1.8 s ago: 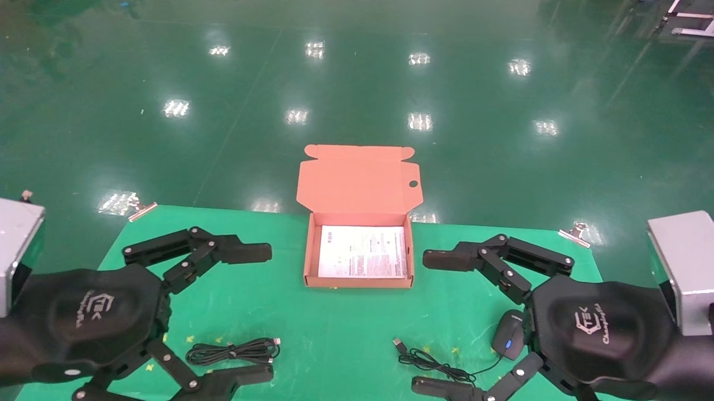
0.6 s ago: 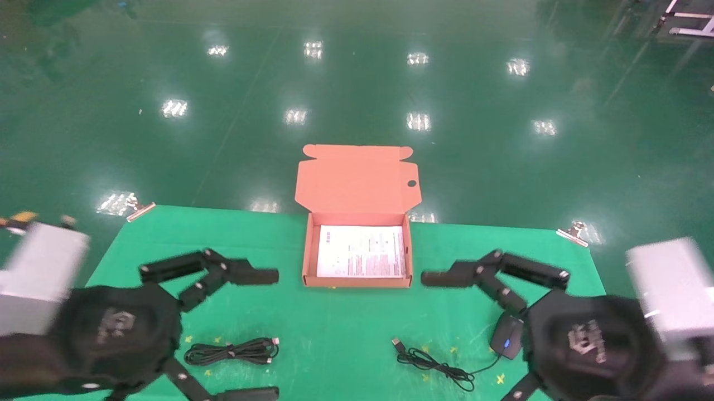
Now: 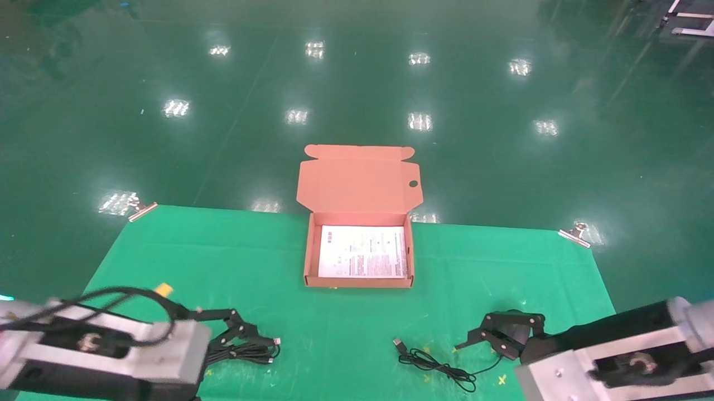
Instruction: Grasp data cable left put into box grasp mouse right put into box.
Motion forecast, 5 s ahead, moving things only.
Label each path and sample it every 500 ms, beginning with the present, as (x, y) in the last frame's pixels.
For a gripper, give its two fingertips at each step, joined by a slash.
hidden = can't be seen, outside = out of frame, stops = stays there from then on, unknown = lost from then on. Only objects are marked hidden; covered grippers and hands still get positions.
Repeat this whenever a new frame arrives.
black coiled data cable: (233, 352) (233, 352) (233, 352) (233, 352) (233, 352) (233, 352) (233, 352) (233, 352) (233, 349) (232, 346) (232, 284)
black wired mouse: (510, 334) (510, 334) (510, 334) (510, 334) (510, 334) (510, 334) (510, 334) (510, 334) (510, 333) (510, 333) (518, 309)
robot's left gripper: outside/(265, 358) outside/(241, 356) (214, 389)/(231, 339) (221, 395)/(228, 346) (225, 386)/(227, 341) (225, 377)/(225, 334) (226, 375)/(226, 333) (228, 370)/(228, 338) (229, 361)/(229, 348) (228, 350)/(228, 344) (229, 294)/(230, 288)
robot's right gripper: outside/(465, 363) outside/(492, 368) outside/(489, 359) (490, 397)/(472, 347) (465, 389)/(452, 342) (457, 393)/(446, 347) (458, 393)/(447, 349) (455, 388)/(447, 355) (451, 378)/(448, 365) (451, 366)/(450, 362) (467, 284)/(467, 281)

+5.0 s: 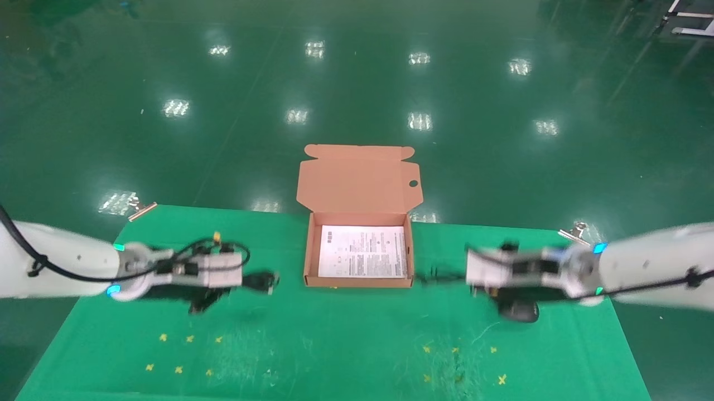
black coiled data cable: (232, 284) (268, 189) (275, 139) (268, 132) (242, 137) (231, 139) (231, 139) (231, 139) (231, 139) (235, 143) (280, 175)
black wired mouse: (518, 309) (405, 177) (377, 150) (380, 148) (360, 163) (349, 198) (336, 235) (337, 255) (342, 264) stops
robot's left gripper: (229, 294)/(230, 288) (253, 214)/(253, 208) (265, 156)/(264, 150) (256, 137)/(256, 131) (222, 146)/(222, 140) (217, 147)/(216, 141) (217, 147)/(216, 141) (217, 147)/(216, 141) (217, 147)/(216, 141) (221, 151)/(221, 145) (258, 181)/(258, 176)
robot's right gripper: (467, 284)/(467, 281) (434, 166)/(435, 162) (385, 91)/(385, 87) (360, 76)/(360, 72) (350, 113)/(351, 109) (339, 149)/(339, 145) (320, 186)/(320, 182) (328, 211)/(329, 208) (356, 233)/(357, 230) (360, 242)/(362, 239) (382, 236)/(386, 225)

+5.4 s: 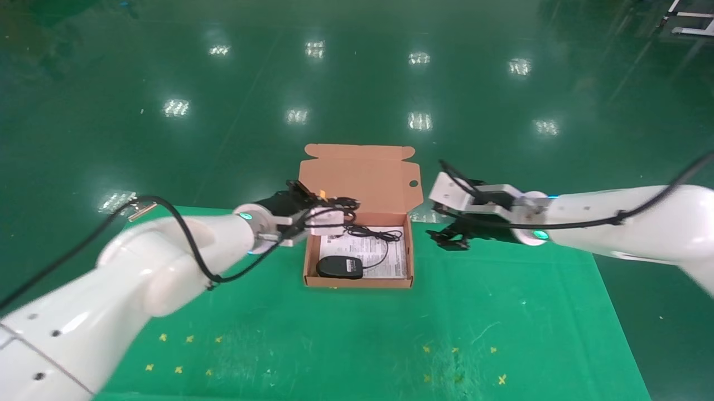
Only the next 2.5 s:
black coiled data cable: (325, 207) (347, 235) (354, 237) (359, 239) stops
robot's left gripper: (302, 208)/(302, 202) (339, 233)/(339, 228) (351, 243)/(352, 238) (352, 238)/(354, 229) (346, 216)/(346, 191) (328, 258)/(320, 221)
robot's right gripper: (425, 230)/(434, 207) (468, 239)/(482, 203) (478, 243)/(493, 202) (479, 233)/(495, 192) (490, 197)/(504, 151) (465, 238)/(480, 193)

